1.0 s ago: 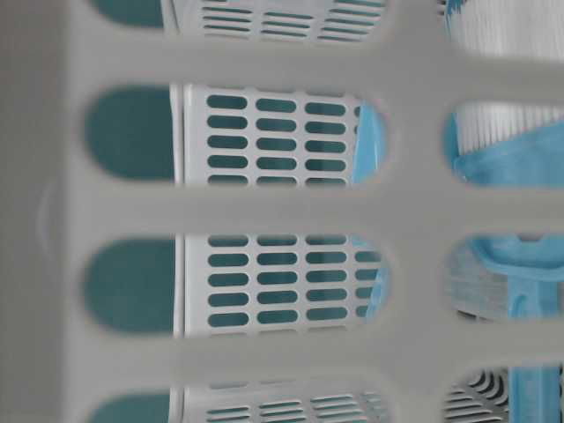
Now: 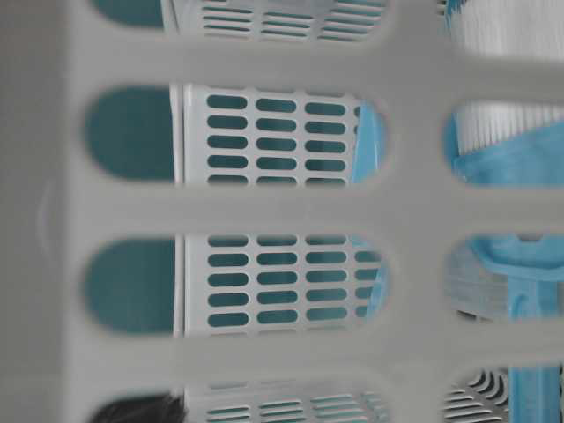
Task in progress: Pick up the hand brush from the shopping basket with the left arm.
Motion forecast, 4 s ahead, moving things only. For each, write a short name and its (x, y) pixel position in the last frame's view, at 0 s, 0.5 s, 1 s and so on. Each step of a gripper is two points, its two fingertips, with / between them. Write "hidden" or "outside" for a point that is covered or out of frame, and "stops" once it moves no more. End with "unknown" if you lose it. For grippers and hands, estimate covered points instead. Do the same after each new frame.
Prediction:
blue hand brush: (527, 178) (527, 178) (527, 178) (527, 178) (526, 178) (522, 178) (519, 177) (190, 194) hidden
robot gripper: outside outside outside outside (561, 407)/(545, 380) (559, 400)/(541, 379) (554, 397)/(535, 379) (198, 393)/(207, 379) outside

